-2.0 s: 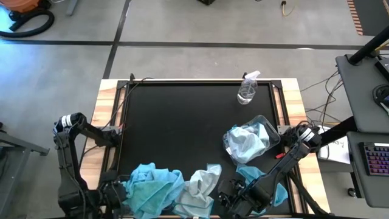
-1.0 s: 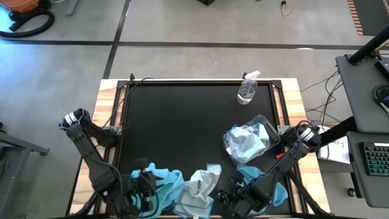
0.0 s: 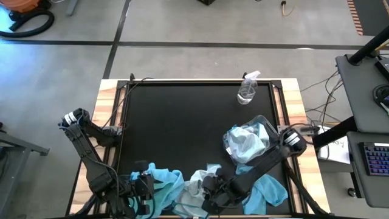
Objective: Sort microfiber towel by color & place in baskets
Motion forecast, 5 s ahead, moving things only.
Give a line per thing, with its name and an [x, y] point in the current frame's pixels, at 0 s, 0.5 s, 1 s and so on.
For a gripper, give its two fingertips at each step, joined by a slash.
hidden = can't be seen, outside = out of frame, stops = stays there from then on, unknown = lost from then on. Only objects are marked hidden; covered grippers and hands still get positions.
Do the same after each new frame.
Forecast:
white microfiber towel with tag: [198, 192] [198, 192] [198, 192] [198, 192] [198, 192] [197, 191] [195, 182] [202, 161] [216, 150] [235, 144] [238, 143]
right gripper: [201, 192]/[210, 178] [200, 193]/[210, 179] [199, 194]/[209, 181] [199, 194]/[208, 183] [198, 193]/[204, 186] [198, 191]/[201, 188] [199, 185]/[201, 182] [206, 166]/[208, 163] [219, 156]/[221, 153] [242, 148]/[244, 145] [244, 145]/[246, 143]

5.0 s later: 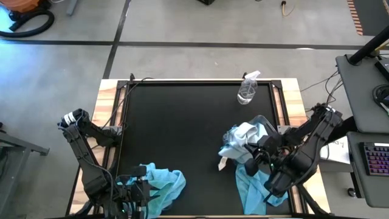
left gripper: [160, 189]/[160, 195] [160, 189]/[160, 196] [160, 189]/[160, 196] [161, 190]/[160, 196] [161, 190]/[160, 196] [161, 190]/[160, 196] [165, 193]/[164, 200] [178, 195]/[175, 201] stops
right gripper: [244, 145]/[246, 143] [249, 140]/[250, 137] [252, 139]/[254, 137] [253, 145]/[255, 141] [251, 146]/[255, 141] [249, 150]/[253, 144] [243, 167]/[247, 160] [247, 182]/[250, 172] [243, 188]/[251, 178] [241, 192]/[252, 181] [240, 191]/[247, 183]

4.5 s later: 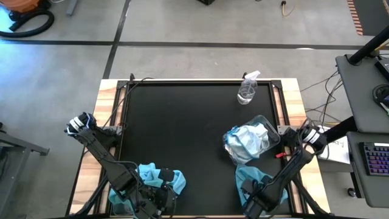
blue microfiber towel: [260, 189] [256, 188] [253, 187] [225, 180] [196, 192] [190, 196] [191, 197] [189, 195] [189, 194] [189, 195] [190, 197]
left gripper: [178, 195]/[175, 201] [178, 195]/[175, 201] [178, 195]/[175, 201] [178, 195]/[175, 201] [181, 196]/[177, 202] [184, 196]/[180, 203] [187, 196]/[183, 203] [186, 196]/[183, 203] [184, 194]/[183, 203] stops
right gripper: [241, 192]/[252, 181] [240, 191]/[247, 183] [239, 189]/[242, 185] [223, 187]/[226, 184] [199, 194]/[201, 191] [195, 199]/[197, 195] [195, 202]/[197, 198] [192, 197]/[194, 193] [190, 195]/[192, 191] [190, 199]/[191, 193] [192, 201]/[194, 195]

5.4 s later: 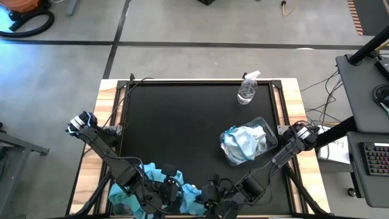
blue microfiber towel: [190, 199] [187, 202] [187, 202] [185, 202] [178, 202] [171, 203] [149, 194] [143, 196] stops
left gripper: [184, 192]/[181, 203] [190, 196]/[181, 207] [187, 196]/[182, 203] [182, 196]/[181, 199] [174, 195]/[172, 198] [165, 195]/[164, 197] [126, 189]/[126, 191] [122, 188]/[122, 191] [127, 185]/[126, 194] [128, 185]/[125, 196] [122, 185]/[120, 198]

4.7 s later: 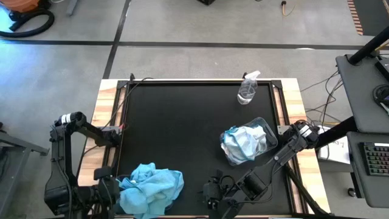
left gripper: [127, 186]/[124, 198] [118, 185]/[117, 198] [132, 177]/[132, 190] [146, 169]/[147, 182] [157, 162]/[159, 174] [159, 154]/[161, 166] [159, 148]/[161, 160] [158, 147]/[160, 158] stops
right gripper: [201, 203]/[198, 193] [201, 203]/[198, 193] [199, 196]/[196, 185] [196, 190]/[195, 178] [194, 182]/[194, 170] [192, 172]/[191, 160] [192, 163]/[190, 151] [200, 154]/[198, 142] [212, 142]/[212, 135] [224, 137]/[225, 130] [234, 134]/[235, 127]

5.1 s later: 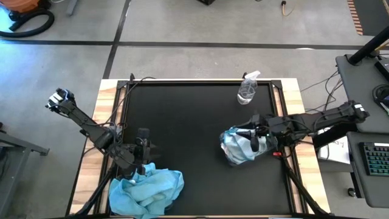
left gripper: [157, 146]/[159, 156] [157, 146]/[160, 156] [158, 146]/[160, 155] [161, 145]/[162, 154] [162, 146]/[163, 154] [163, 146]/[163, 154] [161, 145]/[160, 153] [158, 134]/[158, 141] [153, 124]/[155, 131] [150, 118]/[153, 124] [150, 117]/[152, 123]
right gripper: [236, 133]/[236, 127] [242, 128]/[244, 122] [247, 123]/[249, 117] [249, 116]/[252, 111] [251, 108]/[254, 104] stops

